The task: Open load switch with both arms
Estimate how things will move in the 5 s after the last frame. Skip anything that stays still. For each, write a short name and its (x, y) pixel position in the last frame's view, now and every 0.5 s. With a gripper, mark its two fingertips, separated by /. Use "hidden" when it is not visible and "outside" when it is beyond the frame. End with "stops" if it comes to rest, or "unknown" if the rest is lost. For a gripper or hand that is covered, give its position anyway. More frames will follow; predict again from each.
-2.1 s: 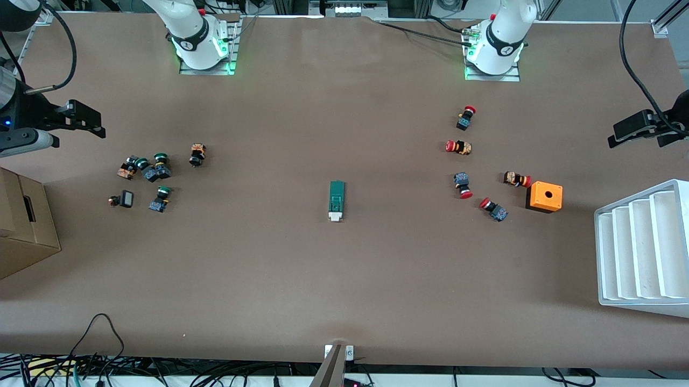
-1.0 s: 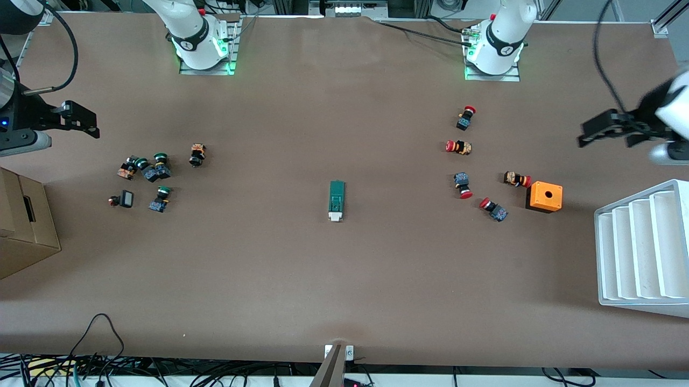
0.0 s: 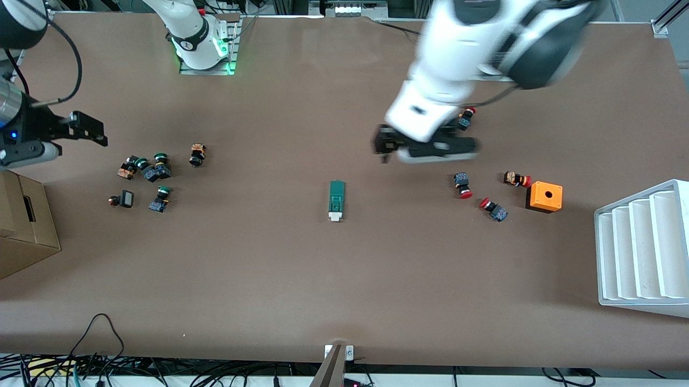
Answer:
robot's left gripper: (383, 160)/(423, 156) (315, 167)/(351, 162) (313, 174)/(343, 171) (316, 175)/(345, 174) (324, 187)/(351, 188) (324, 190)/(351, 191) (323, 190)/(346, 191) (330, 193)/(346, 193) stops
robot's right gripper: (63, 152)/(105, 144) (96, 191)/(133, 190) (159, 224)/(187, 237) (226, 238)/(245, 261) (279, 234)/(287, 262) (317, 221)/(322, 246) (333, 218)/(335, 234) (334, 210)/(336, 225) stops

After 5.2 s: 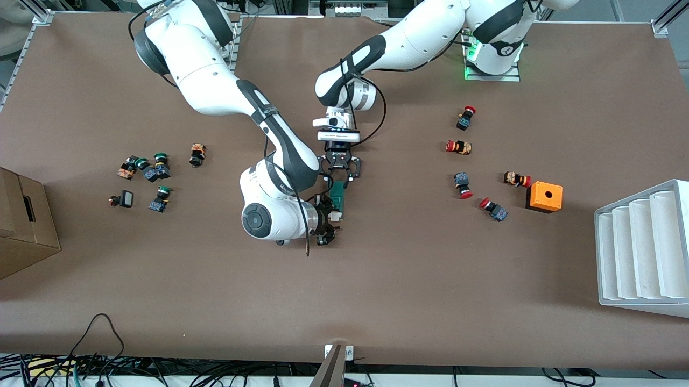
robot's right gripper: (336, 211)/(337, 227) (336, 211)/(337, 225) (337, 212)/(337, 221) (337, 212)/(338, 220) (338, 211)/(338, 218) (340, 206)/(341, 213) (339, 205)/(340, 212) (336, 197)/(337, 204) (334, 194)/(336, 200) (335, 191)/(336, 197) (337, 186)/(338, 192)

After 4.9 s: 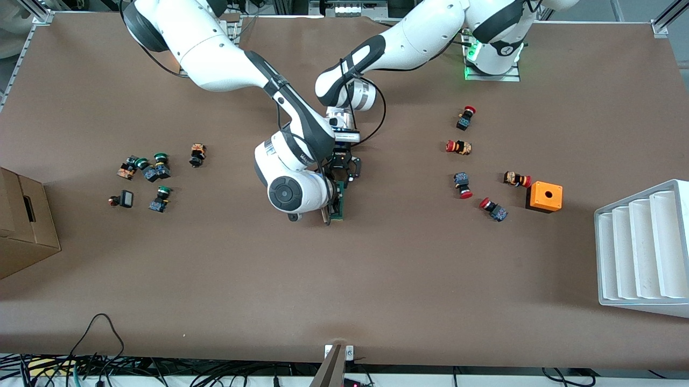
robot's left gripper: (330, 193)/(345, 193) (330, 193)/(345, 193) (330, 193)/(345, 193) (330, 193)/(345, 193) (329, 193)/(345, 194) (318, 193)/(346, 195) (314, 191)/(343, 192) (305, 177)/(335, 176) (302, 154)/(337, 150) (326, 149)/(364, 141) (367, 147)/(409, 144)
robot's right gripper: (337, 186)/(338, 193) (336, 185)/(338, 190) (336, 185)/(338, 190) (337, 185)/(338, 190) (325, 183)/(329, 202) (253, 186)/(269, 214) (166, 173)/(194, 190) (96, 151)/(133, 156) (83, 148)/(122, 152) (80, 151)/(120, 153) (74, 147)/(116, 149)

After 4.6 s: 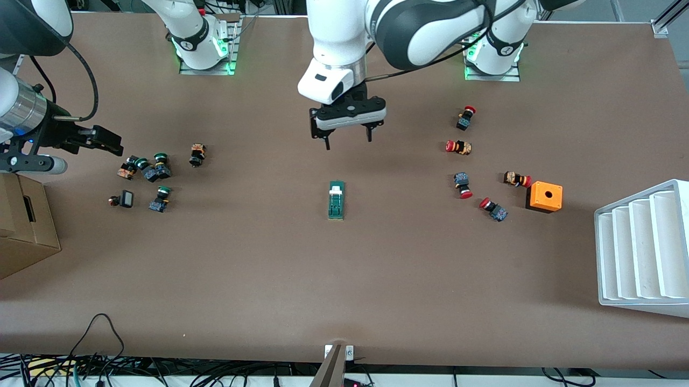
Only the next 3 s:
robot's left gripper: (329, 148)/(367, 140) (379, 146)/(421, 144) (481, 139)/(529, 146) (577, 139)/(631, 148) (633, 125)/outside (639, 122)/outside (572, 145)/(615, 147)

